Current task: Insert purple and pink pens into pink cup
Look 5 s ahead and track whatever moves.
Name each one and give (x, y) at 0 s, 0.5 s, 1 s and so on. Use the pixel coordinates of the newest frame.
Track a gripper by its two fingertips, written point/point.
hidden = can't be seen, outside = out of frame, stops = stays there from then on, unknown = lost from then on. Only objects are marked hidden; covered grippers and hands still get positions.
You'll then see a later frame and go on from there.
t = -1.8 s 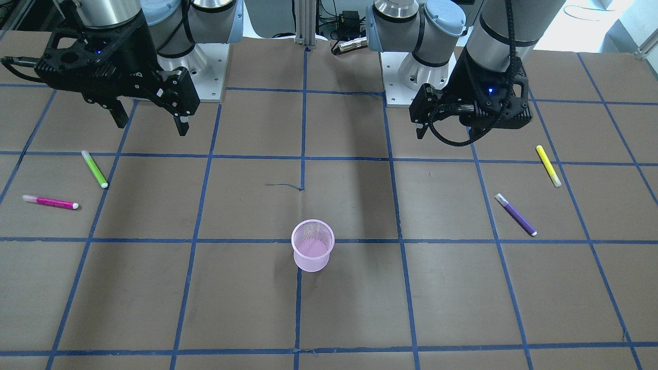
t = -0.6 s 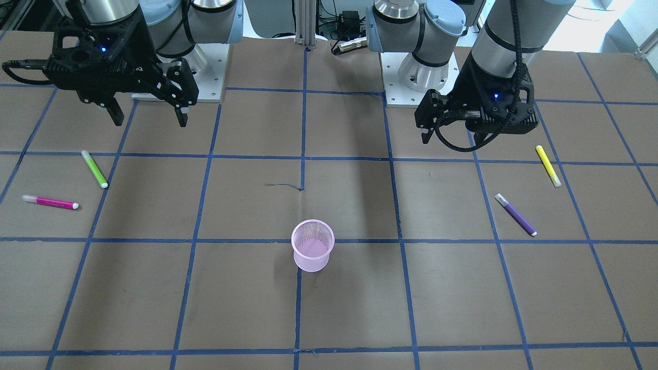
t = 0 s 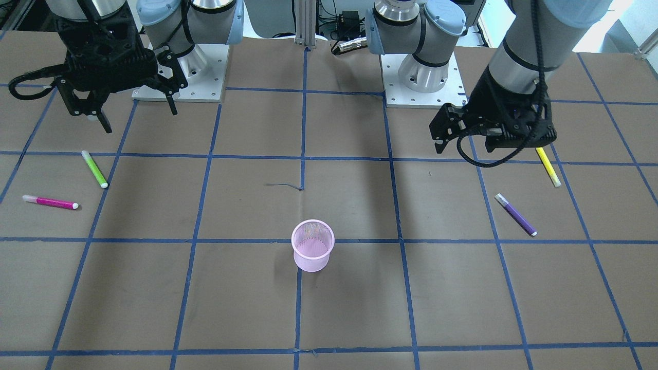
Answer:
pink pen: (51, 202) (51, 202) (51, 202) (51, 202) (51, 202) (51, 202) (51, 202) (50, 203) (57, 202) (86, 195) (116, 188)
purple pen: (516, 215) (516, 215) (516, 215) (516, 215) (516, 215) (516, 215) (516, 215) (516, 215) (518, 214) (525, 211) (532, 209)
robot's left gripper: (485, 150)/(439, 151) (523, 165)/(486, 172) (552, 179)/(521, 185) (564, 199)/(536, 206) (549, 208)/(524, 217) (540, 212)/(518, 224) (537, 219)/(517, 232) (532, 222)/(517, 232) (525, 225)/(520, 228) (531, 224)/(527, 227) (543, 224)/(539, 227)
robot's right gripper: (169, 112)/(110, 128) (111, 114)/(56, 143) (47, 125)/(3, 161) (44, 150)/(14, 183) (63, 181)/(40, 211) (69, 189)/(49, 217) (74, 192)/(56, 218) (72, 200)/(63, 214) (65, 205)/(61, 211) (53, 202)/(49, 208) (92, 188)/(88, 194)

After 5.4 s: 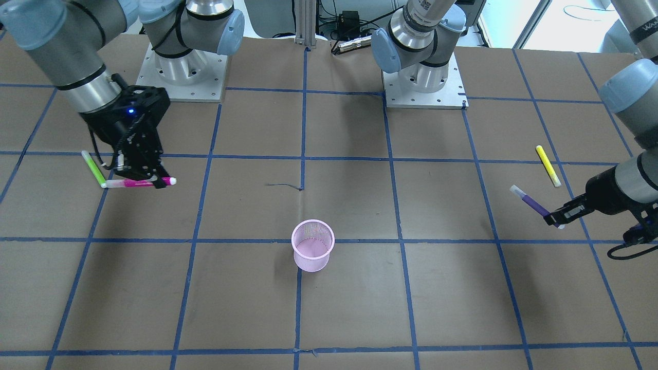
pink pen: (139, 183) (200, 185) (261, 186) (297, 198) (307, 220) (317, 242) stops
purple pen: (537, 207) (535, 203) (533, 199) (532, 197) (530, 197) (528, 196) (524, 197) (516, 199) (508, 200) (489, 209) (469, 218)
robot's left gripper: (550, 219)/(545, 222) (547, 214)/(542, 217) (549, 210)/(544, 213) (545, 207)/(540, 210) (543, 207)/(538, 210) (543, 208)/(538, 211) (543, 209)/(538, 212) (541, 209)/(535, 213) (525, 211)/(519, 215) (517, 211)/(511, 214) (509, 216)/(503, 220)
robot's right gripper: (162, 180)/(159, 186) (250, 168)/(248, 173) (295, 166)/(294, 172) (319, 179)/(319, 185) (334, 205)/(335, 211) (333, 208)/(334, 221) (314, 206)/(309, 249) (267, 181)/(247, 229) (233, 156)/(205, 202) (170, 131)/(135, 171) (155, 128)/(109, 162)

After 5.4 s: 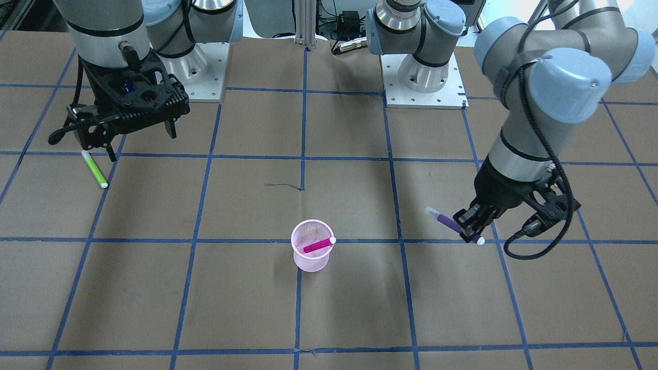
purple pen: (454, 225) (407, 232) (359, 239) (330, 243) (319, 243) (316, 245) stops
robot's left gripper: (474, 234)/(467, 237) (417, 248)/(410, 252) (367, 252)/(360, 256) (333, 258)/(324, 261) (328, 256)/(320, 259) (328, 252)/(319, 255) (333, 245)/(312, 251) (362, 231)/(320, 244) (438, 196)/(395, 206) (464, 157)/(419, 158) (466, 141)/(421, 141)
robot's right gripper: (169, 135)/(115, 156) (185, 129)/(128, 129) (183, 119)/(127, 116) (173, 124)/(117, 122) (173, 127)/(118, 125) (174, 133)/(120, 131) stops

